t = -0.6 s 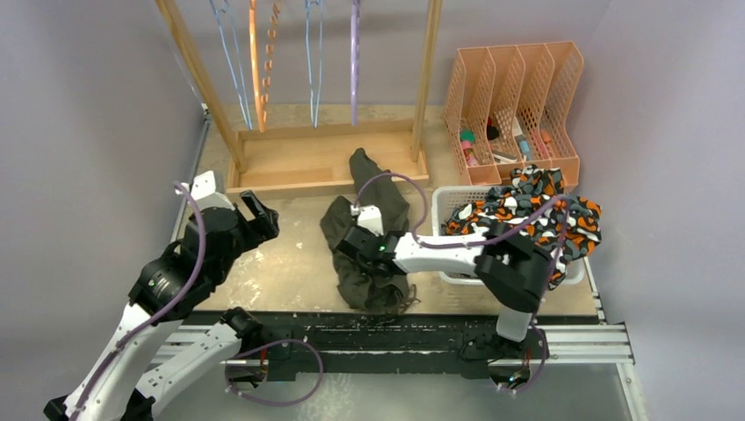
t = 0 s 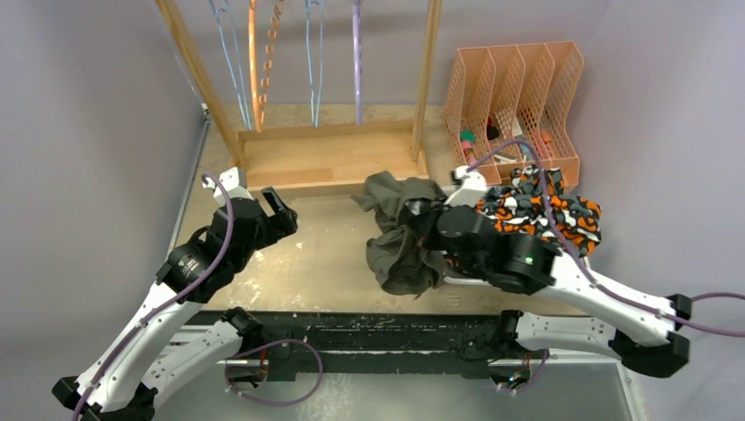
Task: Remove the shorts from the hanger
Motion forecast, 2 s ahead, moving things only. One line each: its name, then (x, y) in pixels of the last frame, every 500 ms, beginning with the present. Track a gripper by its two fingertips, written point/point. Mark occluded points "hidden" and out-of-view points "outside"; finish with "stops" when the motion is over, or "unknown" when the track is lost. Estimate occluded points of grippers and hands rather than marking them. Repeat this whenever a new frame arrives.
dark olive shorts: (405, 233) (463, 223) (485, 222) (487, 229) (489, 234)
robot's left gripper: (264, 225)/(293, 213) (266, 224)/(295, 212) (267, 225)/(296, 212) (261, 223)/(293, 210) (206, 198)/(241, 174)
robot's right gripper: (414, 218)/(415, 218) (485, 201)/(486, 201) (532, 191)/(533, 192) (483, 217)/(506, 230) (512, 160)/(548, 172)

